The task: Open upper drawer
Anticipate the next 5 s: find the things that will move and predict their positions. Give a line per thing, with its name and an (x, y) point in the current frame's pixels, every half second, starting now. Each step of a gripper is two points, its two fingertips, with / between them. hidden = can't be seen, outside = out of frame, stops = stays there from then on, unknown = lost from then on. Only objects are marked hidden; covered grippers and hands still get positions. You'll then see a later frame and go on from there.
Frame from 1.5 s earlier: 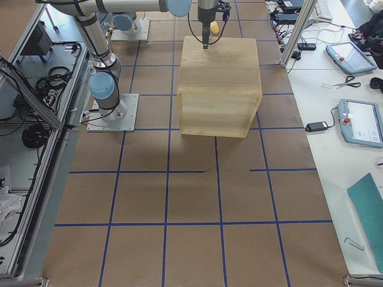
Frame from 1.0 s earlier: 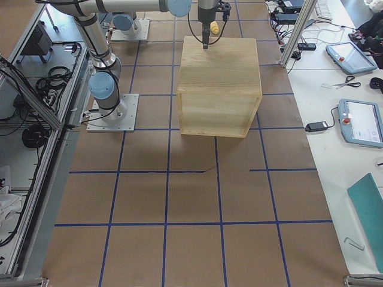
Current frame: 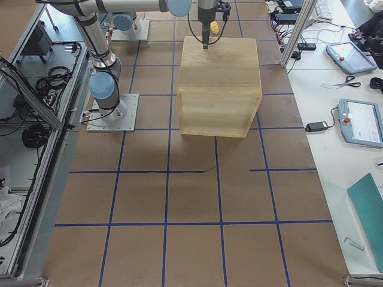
right gripper: outside outside outside outside outside (209, 16)/(217, 16) (211, 24)/(219, 24) (212, 30)/(220, 30) (211, 34)/(220, 34) (211, 36)/(219, 36) (210, 38)/(218, 38)

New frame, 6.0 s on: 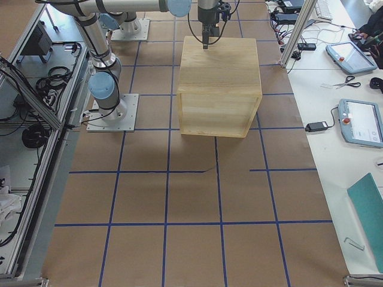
wooden upper drawer: hidden hidden hidden hidden hidden hidden hidden (220, 55) (220, 52) (220, 48) (220, 43)
right gripper: (210, 40)/(218, 40) (211, 41)/(219, 41) (213, 42)/(220, 42) (214, 43)/(221, 43) (215, 43)/(222, 43) (215, 42)/(222, 42) (217, 40)/(224, 40) (219, 38)/(226, 38) (221, 35)/(227, 35) (222, 31)/(229, 31) (224, 27)/(230, 27)

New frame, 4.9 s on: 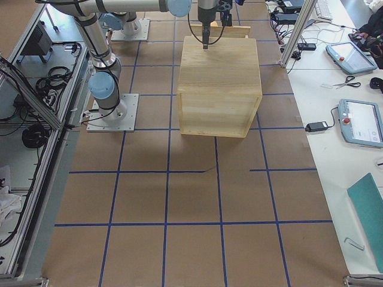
wooden upper drawer: (220, 44) (220, 40) (220, 37) stops

